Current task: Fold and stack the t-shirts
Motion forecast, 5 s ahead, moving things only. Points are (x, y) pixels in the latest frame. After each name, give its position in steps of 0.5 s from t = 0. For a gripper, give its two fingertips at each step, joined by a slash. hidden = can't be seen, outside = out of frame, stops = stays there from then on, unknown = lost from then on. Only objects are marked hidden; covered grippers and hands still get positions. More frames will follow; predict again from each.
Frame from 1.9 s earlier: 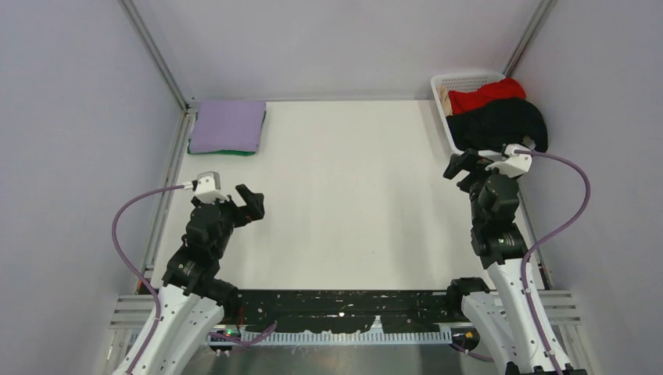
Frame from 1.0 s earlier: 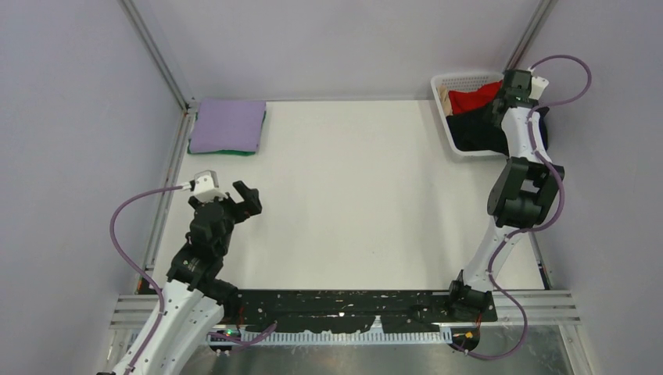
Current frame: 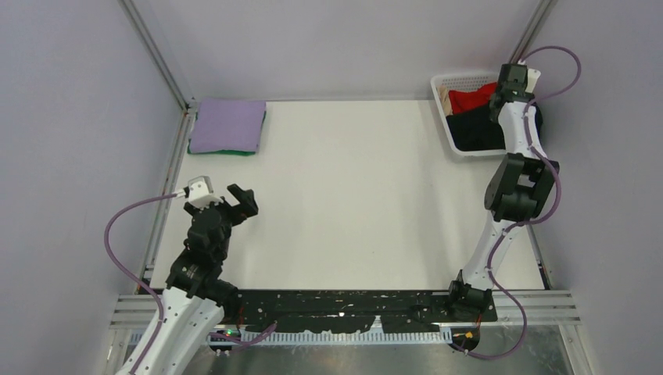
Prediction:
black t-shirt: (495, 125) (517, 55) (412, 93) (344, 191) (343, 197) (348, 197) (350, 197) (346, 196) (329, 197) (324, 197) (320, 191)
robot's left gripper: (221, 201)/(250, 190) (221, 202)/(249, 191) (228, 202)/(255, 192) (252, 218)/(275, 209) (294, 246)/(319, 246) (320, 240)/(335, 241) (328, 234)/(337, 234) (326, 223)/(326, 223) (270, 212)/(270, 212) (259, 214)/(260, 214) (252, 214)/(252, 214)
robot's right gripper: (505, 122)/(508, 122) (547, 36)/(550, 37) (423, 78)/(426, 78) (343, 153)/(351, 155) (369, 155)/(399, 164) (400, 174)/(428, 186) (401, 176)/(429, 187) (396, 182)/(424, 191) (378, 187)/(406, 185) (347, 172)/(366, 164) (362, 165)/(363, 165)

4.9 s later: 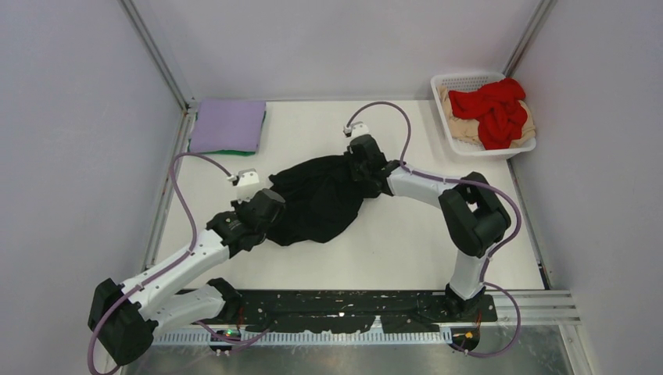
black t-shirt: (322, 197) (313, 174) (332, 177) (350, 199) (351, 204) (350, 202) (350, 202) (350, 202) (349, 200) (350, 198) (353, 197)
robot's left gripper: (253, 214)/(254, 214) (234, 182)/(235, 182) (170, 152)/(171, 152) (184, 156)/(184, 156) (253, 173)/(254, 172) (251, 158)/(276, 145) (248, 211)/(275, 197) (265, 223)/(291, 213) (225, 216)/(251, 201) (232, 239)/(258, 222) (244, 252)/(263, 240)
robot's right gripper: (355, 166)/(356, 166) (392, 131)/(393, 131) (461, 112)/(462, 111) (487, 108)/(489, 108) (403, 129)/(404, 129) (384, 124)/(411, 121) (395, 170)/(424, 174) (379, 205)/(404, 210) (386, 201)/(412, 209) (397, 193)/(422, 204) (403, 194)/(428, 206)

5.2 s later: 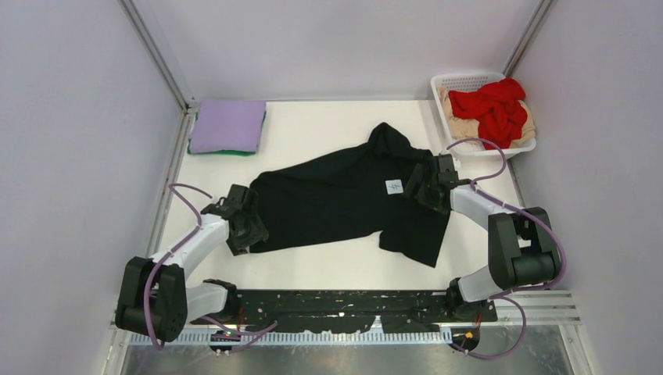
black t-shirt: (354, 197) (357, 197) (358, 197) (358, 197) (358, 197) (358, 196) (357, 195) (356, 186) (354, 166) (361, 177) (367, 197)
robot's left gripper: (247, 250)/(264, 240) (255, 249)/(268, 241) (269, 248)/(269, 247) (268, 242)/(269, 242) (266, 241)/(266, 241) (264, 240)/(265, 240) (264, 240)/(265, 240) (264, 212)/(265, 211) (227, 145)/(228, 145) (183, 133)/(183, 133) (152, 153)/(153, 153)
robot's right gripper: (407, 194)/(432, 206) (414, 193)/(438, 206) (415, 193)/(439, 206) (427, 197)/(453, 212) (432, 232)/(460, 249) (422, 251)/(440, 261) (425, 250)/(430, 253) (429, 202)/(431, 203) (477, 116)/(478, 117) (543, 65)/(545, 66) (594, 88)/(596, 88)

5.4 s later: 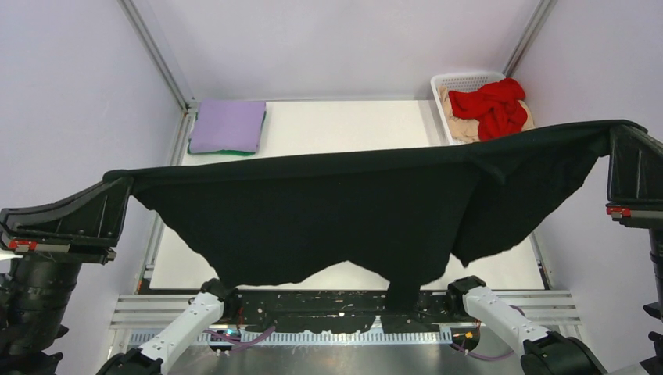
black t-shirt: (371, 212) (351, 229) (347, 233) (346, 230) (346, 229) (346, 229) (346, 227) (346, 226) stops
robot's left gripper: (127, 166)/(127, 166) (222, 119)/(223, 118) (258, 158)/(258, 158) (260, 146)/(261, 146) (248, 138)/(272, 125) (268, 163)/(292, 149) (280, 167)/(302, 152) (281, 162)/(301, 145) (287, 145)/(302, 124) (280, 147)/(299, 129) (284, 193)/(309, 181)
robot's right gripper: (619, 112)/(621, 112) (482, 100)/(484, 101) (419, 154)/(420, 154) (413, 140)/(414, 140) (402, 123)/(426, 134) (378, 155)/(402, 164) (369, 145)/(391, 157) (360, 111)/(379, 124) (375, 117)/(397, 127) (395, 161)/(420, 170) (397, 186)/(423, 194)

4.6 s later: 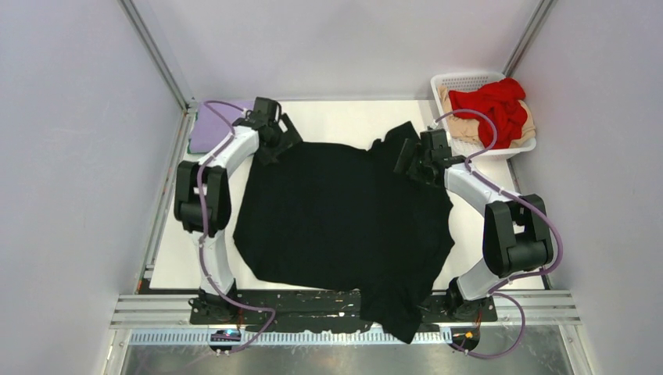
black t-shirt: (347, 221) (347, 221) (350, 206) (352, 200) stops
robot's left gripper: (280, 161)/(302, 146) (285, 193)/(310, 182) (292, 176)/(313, 161) (290, 174)/(312, 161) (285, 223)/(312, 215) (261, 234)/(288, 223) (229, 246)/(255, 227) (232, 266)/(248, 249) (247, 247)/(247, 246) (251, 241)/(252, 241) (251, 240)/(251, 240)
robot's right gripper: (396, 169)/(422, 179) (396, 185)/(422, 193) (396, 157)/(419, 168) (398, 143)/(421, 153) (395, 183)/(421, 192) (398, 193)/(423, 203) (400, 192)/(425, 202) (402, 193)/(427, 204) (405, 192)/(430, 203) (386, 216)/(416, 217) (389, 260)/(418, 257)

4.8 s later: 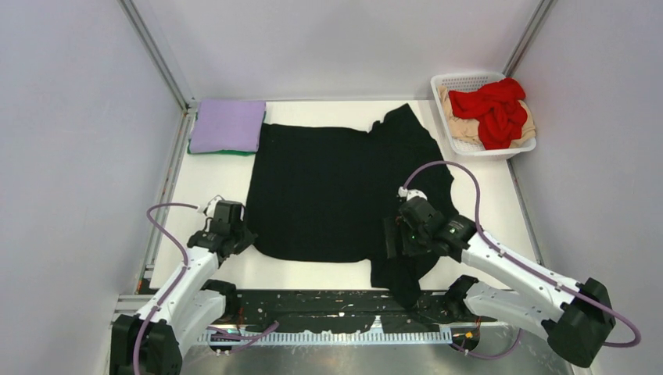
black t-shirt: (352, 199) (352, 199) (352, 199) (352, 198) (351, 194) (350, 190) (350, 178) (350, 172) stops
robot's left gripper: (251, 239)/(251, 239) (249, 240)/(249, 240) (246, 240)/(247, 240) (246, 240)/(247, 239) (244, 245)/(244, 245) (247, 246)/(248, 245) (246, 221)/(247, 221) (248, 193)/(249, 193) (240, 182)/(261, 163) (246, 193)/(268, 174) (257, 201)/(279, 183)
robot's right gripper: (386, 250)/(415, 245) (397, 259)/(425, 265) (386, 258)/(415, 254) (389, 297)/(409, 287) (406, 292)/(407, 292) (407, 261)/(409, 261) (413, 219)/(415, 219) (405, 184)/(407, 184) (390, 159)/(408, 154) (402, 174)/(431, 175) (433, 198)/(459, 205)

